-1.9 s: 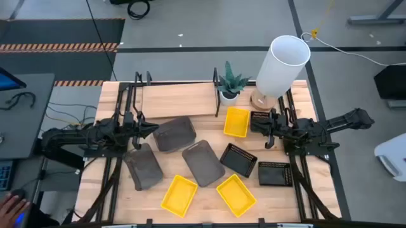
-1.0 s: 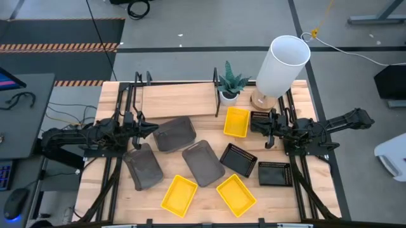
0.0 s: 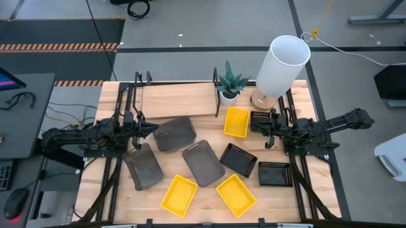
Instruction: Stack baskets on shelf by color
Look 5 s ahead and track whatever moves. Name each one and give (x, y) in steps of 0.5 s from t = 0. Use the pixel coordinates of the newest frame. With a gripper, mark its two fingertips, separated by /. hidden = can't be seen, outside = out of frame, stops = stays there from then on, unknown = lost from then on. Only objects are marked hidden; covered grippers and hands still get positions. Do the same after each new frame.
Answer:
robot's left gripper: (158, 126)/(158, 127) (158, 126)/(158, 127) (155, 150)/(155, 150) (157, 148)/(157, 148) (151, 156)/(151, 156) (155, 163)/(155, 163) (157, 163)/(157, 164) (155, 155)/(154, 160) (153, 155)/(151, 159) stops

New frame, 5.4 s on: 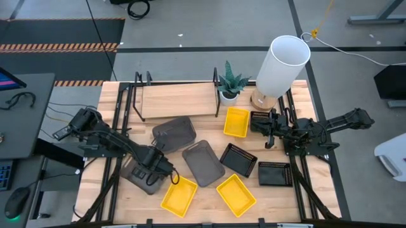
translucent gray basket: (144, 173) (151, 171) (166, 147) (167, 137) (168, 129) stops
robot's left gripper: (150, 159)/(150, 159) (153, 154)/(153, 154) (161, 132)/(161, 132) (160, 116)/(160, 116) (162, 120)/(162, 120) (163, 118)/(163, 119) (167, 110)/(169, 116) (202, 121)/(202, 126) (215, 145)/(213, 150) (216, 150)/(214, 154) (213, 153)/(210, 156)

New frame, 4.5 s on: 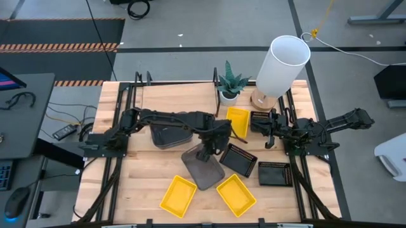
translucent gray basket: (203, 167) (203, 167) (202, 167) (206, 169) (207, 167) (206, 161) (204, 155) (196, 147) (184, 136) (172, 126) (171, 125)
yellow basket: (236, 195) (236, 195) (236, 195) (245, 199) (251, 202) stops
robot's left gripper: (216, 150)/(214, 154) (213, 153)/(210, 156) (210, 152)/(208, 156) (208, 154)/(208, 155) (206, 155)/(206, 155) (205, 155)/(205, 155) (203, 144)/(203, 144) (190, 121)/(190, 122) (174, 108)/(174, 108) (158, 115)/(158, 115) (158, 118)/(159, 119)

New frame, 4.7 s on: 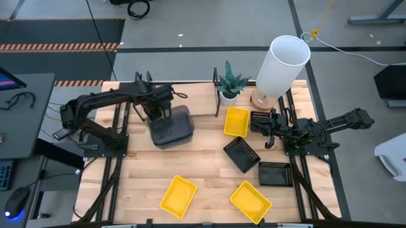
translucent gray basket: (171, 130) (171, 130) (171, 130) (171, 130) (171, 130) (170, 129) (170, 131) (175, 127) (168, 107) (156, 93) (151, 93)
translucent gray basket: (171, 132) (171, 132) (171, 132) (171, 132) (171, 132) (171, 131) (171, 132) (176, 129) (170, 109) (158, 95) (153, 96)
translucent gray basket: (171, 125) (171, 126) (171, 127) (171, 128) (171, 128) (169, 127) (168, 129) (172, 125) (166, 105) (155, 91) (151, 91)
robot's left gripper: (158, 117)/(158, 117) (158, 117)/(159, 120) (153, 122)/(153, 128) (156, 130)/(151, 136) (152, 132)/(144, 138) (155, 137)/(150, 140) (157, 146)/(156, 146) (166, 147)/(166, 147) (168, 128)/(168, 129) (160, 112)/(160, 112) (154, 111)/(154, 112)

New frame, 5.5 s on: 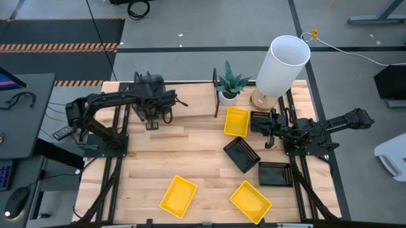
yellow basket: (237, 122) (237, 122) (237, 122) (237, 122) (237, 122) (237, 122) (237, 122) (239, 121) (227, 137) (205, 165) (185, 188)
robot's left gripper: (152, 115)/(152, 116) (150, 109)/(151, 115) (169, 106)/(170, 116) (207, 120)/(207, 128) (228, 128)/(228, 133) (231, 127)/(231, 135) (230, 130)/(230, 135) (230, 132)/(230, 133) (228, 136)/(228, 136) (194, 173)/(193, 173) (170, 204)/(170, 204)

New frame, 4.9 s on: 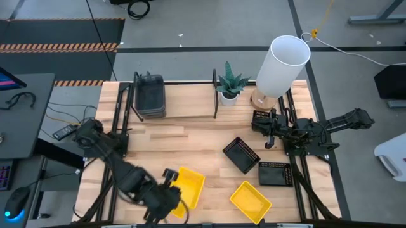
yellow basket: (187, 187) (179, 188) (183, 184) (186, 180) stops
yellow basket: (178, 196) (178, 196) (187, 187) (188, 185) stops
robot's left gripper: (173, 200)/(173, 201) (167, 202)/(167, 202) (172, 198)/(171, 198) (180, 193)/(180, 194) (180, 195)/(180, 196) (188, 190)/(188, 200) (222, 188)/(221, 196) (233, 199)/(231, 206) (244, 208)/(240, 216) (242, 207)/(238, 214) (239, 208)/(237, 211)

